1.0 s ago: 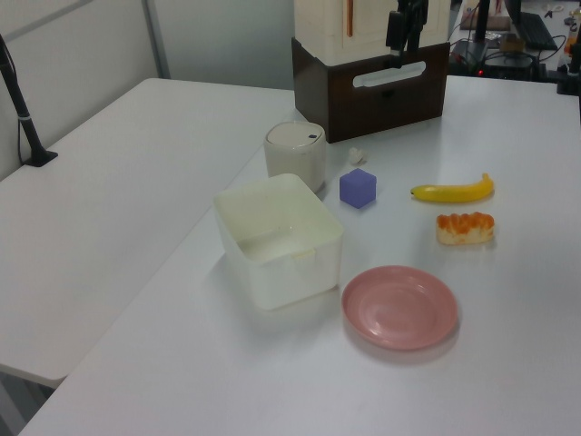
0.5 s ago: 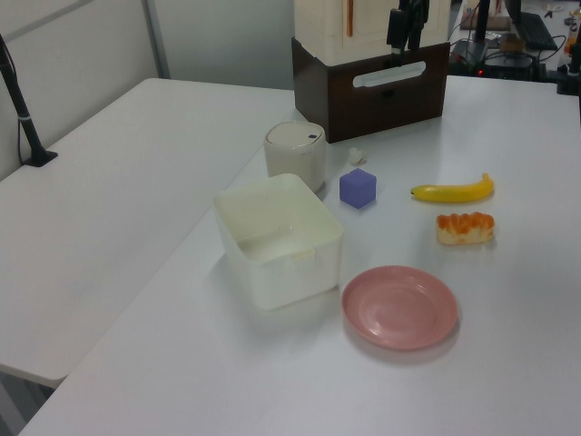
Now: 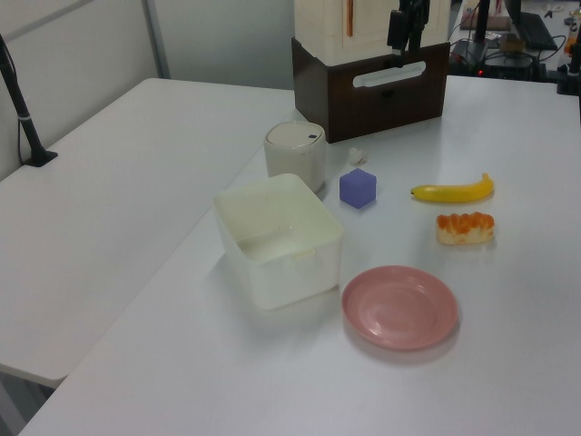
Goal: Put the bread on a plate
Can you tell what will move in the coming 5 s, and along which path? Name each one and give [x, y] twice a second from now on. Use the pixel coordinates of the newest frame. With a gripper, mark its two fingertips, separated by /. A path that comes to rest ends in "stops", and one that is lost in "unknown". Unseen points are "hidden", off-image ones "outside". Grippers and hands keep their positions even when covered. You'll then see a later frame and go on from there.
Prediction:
orange-topped bread roll: [465, 229] [465, 229] [465, 229] [465, 229] [465, 229] [465, 229] [465, 229] [465, 229] [465, 229] [469, 225] [455, 213]
gripper: [414, 51]/[398, 67] [419, 54]/[405, 70] [434, 76]/[428, 98] [440, 103]/[441, 130] [459, 150]/[472, 181] [452, 188]/[457, 224] [449, 197]/[452, 234] [448, 200]/[452, 237] [449, 200]/[452, 236] [452, 214]/[454, 226] [440, 209]/[440, 212]

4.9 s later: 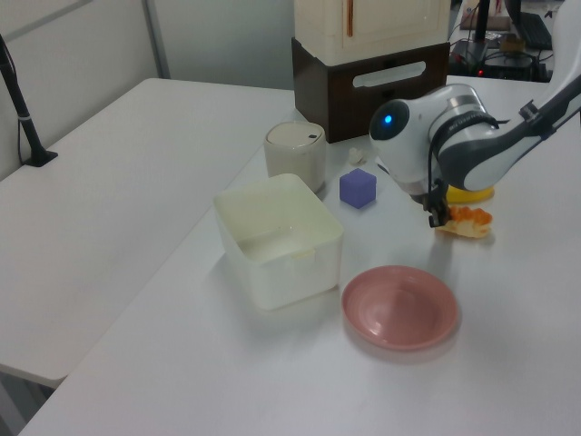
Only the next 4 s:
orange-topped bread roll: [464, 222] [427, 189] [398, 212] [403, 255] [395, 285] [388, 293] stops
gripper: [447, 216]/[448, 219] [412, 170]/[412, 171] [386, 180]/[384, 182] [385, 232]/[384, 233] [406, 252]/[397, 267] [405, 167]/[386, 196] [415, 65]/[398, 83] [437, 34]/[418, 45] [430, 42]/[413, 53]

